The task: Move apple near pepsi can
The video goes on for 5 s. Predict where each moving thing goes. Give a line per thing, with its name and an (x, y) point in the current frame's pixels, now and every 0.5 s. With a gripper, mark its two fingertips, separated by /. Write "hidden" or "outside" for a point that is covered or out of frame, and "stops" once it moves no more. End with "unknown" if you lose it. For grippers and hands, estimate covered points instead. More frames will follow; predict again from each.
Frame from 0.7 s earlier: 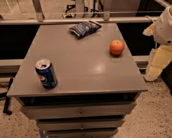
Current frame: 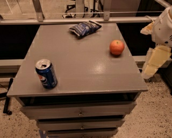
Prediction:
red apple: (117, 47) (117, 47) (117, 47) (117, 47) (117, 47) (117, 46) (116, 44) (112, 44) (100, 46) (84, 53) (69, 61)
robot gripper: (144, 77)/(141, 32) (133, 69)/(134, 32) (121, 61)/(127, 31) (112, 56)/(123, 32) (110, 55)/(121, 36) (110, 51)/(116, 39) (110, 48)/(114, 38) (105, 48)/(110, 37) (93, 50)/(97, 38) (78, 60)/(81, 44) (64, 70)/(66, 53)

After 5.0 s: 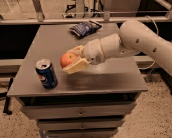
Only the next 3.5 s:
red apple: (69, 61) (62, 68) (60, 71) (61, 71) stops
blue pepsi can: (46, 74) (43, 75) (41, 76) stops
robot gripper: (64, 70)/(66, 53) (57, 77)/(58, 59) (56, 80)/(55, 62) (58, 81)/(56, 63) (58, 81)/(56, 63) (62, 87)/(57, 61) (67, 89)/(60, 54) (85, 74)/(82, 40)

